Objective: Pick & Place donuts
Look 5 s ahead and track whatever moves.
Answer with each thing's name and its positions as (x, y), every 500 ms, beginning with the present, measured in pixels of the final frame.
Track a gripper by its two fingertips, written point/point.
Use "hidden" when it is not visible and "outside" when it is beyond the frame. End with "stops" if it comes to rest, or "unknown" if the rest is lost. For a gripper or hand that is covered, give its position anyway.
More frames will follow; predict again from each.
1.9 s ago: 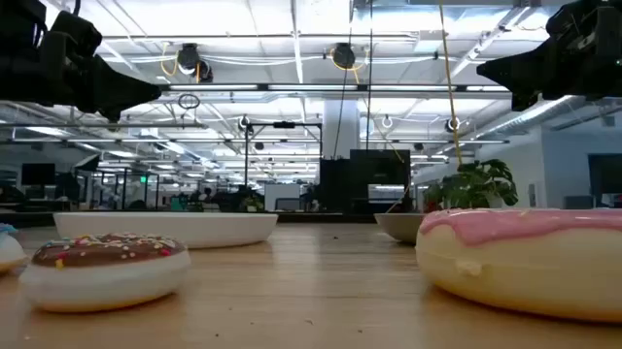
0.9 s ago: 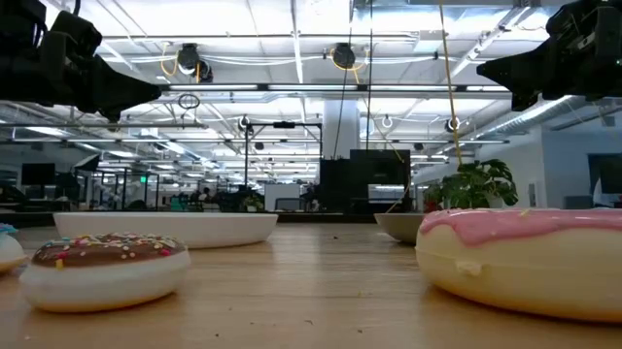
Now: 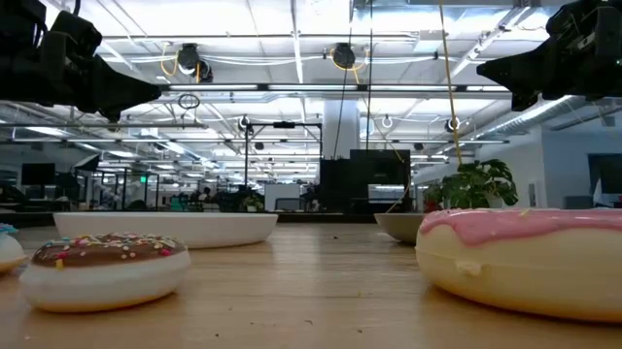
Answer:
robot's left gripper: (162, 92)/(160, 91) (162, 92)/(160, 91) (162, 92)/(160, 91) (162, 92)/(160, 91) (162, 92)/(160, 91) (162, 92)/(160, 91) (162, 92)/(160, 91) (159, 90)/(157, 88) (165, 62)/(163, 60) (128, 36)/(127, 35) outside

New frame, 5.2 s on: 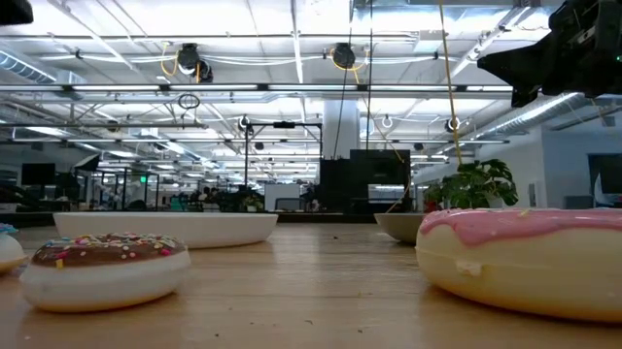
red frosted donut: hidden hidden hidden hidden hidden hidden hidden (39, 79) (144, 159) (207, 208) (206, 213)
robot's left gripper: outside outside outside outside outside outside outside (59, 67)/(49, 65) (201, 171)/(200, 171) (202, 209)/(194, 211) (215, 195)/(192, 200)
robot's right gripper: (485, 66)/(485, 66) (487, 54)/(487, 54) stops

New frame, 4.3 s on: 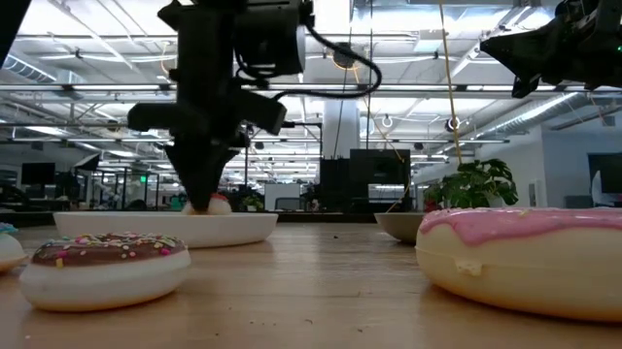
robot's left gripper: (199, 210)/(196, 210) (210, 205)/(188, 209) (230, 126)/(213, 120) (54, 52)/(18, 37) outside outside (96, 17)/(83, 11) (97, 103)/(18, 95) (90, 92)/outside (36, 168)/outside (55, 191)/outside
robot's right gripper: (487, 50)/(487, 50) (487, 49)/(487, 49) (487, 50)/(487, 50) (487, 51)/(487, 51) (487, 51)/(487, 51) (487, 55)/(487, 55) (486, 61)/(486, 61) (486, 63)/(486, 63) stops

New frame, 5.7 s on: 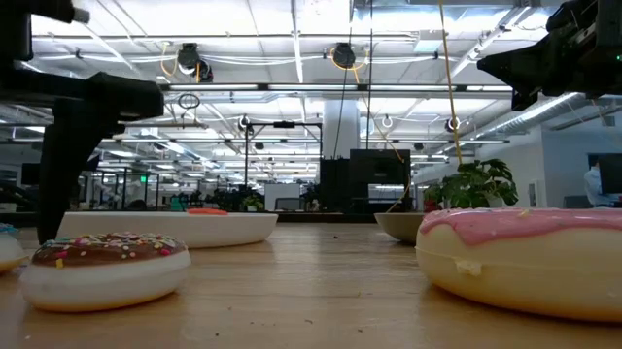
blue frosted donut: (2, 248) (2, 248) (1, 248) (2, 247) (33, 187) (98, 78) (137, 135) (133, 197) (135, 207) (138, 217) (139, 221)
robot's left gripper: (49, 242)/outside (67, 244)/outside (62, 250)/outside (29, 257)/outside (49, 237)/outside (141, 72)/(102, 69) (143, 169)/(114, 171) (149, 204)/(128, 208) (150, 207)/(117, 213) (156, 207)/(115, 214) (167, 169)/(133, 166)

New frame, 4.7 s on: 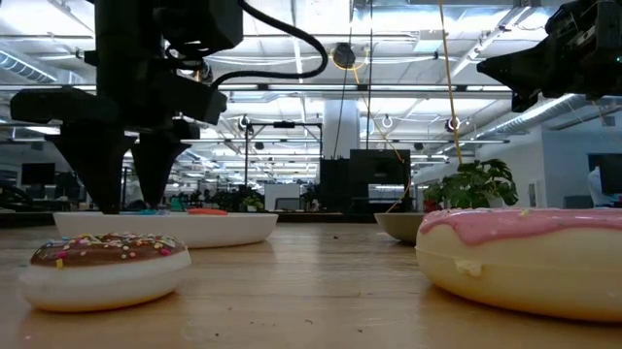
robot's left gripper: (152, 206)/(110, 214) (168, 109)/(138, 85) (105, 3)/outside outside (16, 26)/outside outside outside outside outside outside outside
robot's right gripper: (485, 70)/(485, 70) (485, 70)/(485, 70) (485, 71)/(485, 71) (485, 66)/(485, 66) (485, 65)/(485, 65) (485, 66)/(485, 66) (486, 59)/(486, 59) (487, 51)/(487, 51) stops

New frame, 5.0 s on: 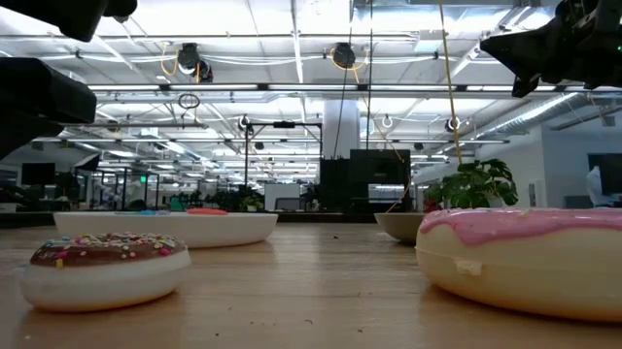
white donut: hidden hidden hidden (141, 6) (181, 35) (213, 109) (214, 172) (205, 197) (205, 203) (202, 205) (196, 213)
robot's left gripper: outside outside outside (87, 31)/(69, 16) (187, 59)/(182, 55) (211, 148)/(207, 147) (214, 198)/(211, 198) (206, 233)/(201, 234) (207, 222)/(189, 223) (216, 202)/(198, 204) (218, 215)/(190, 219)

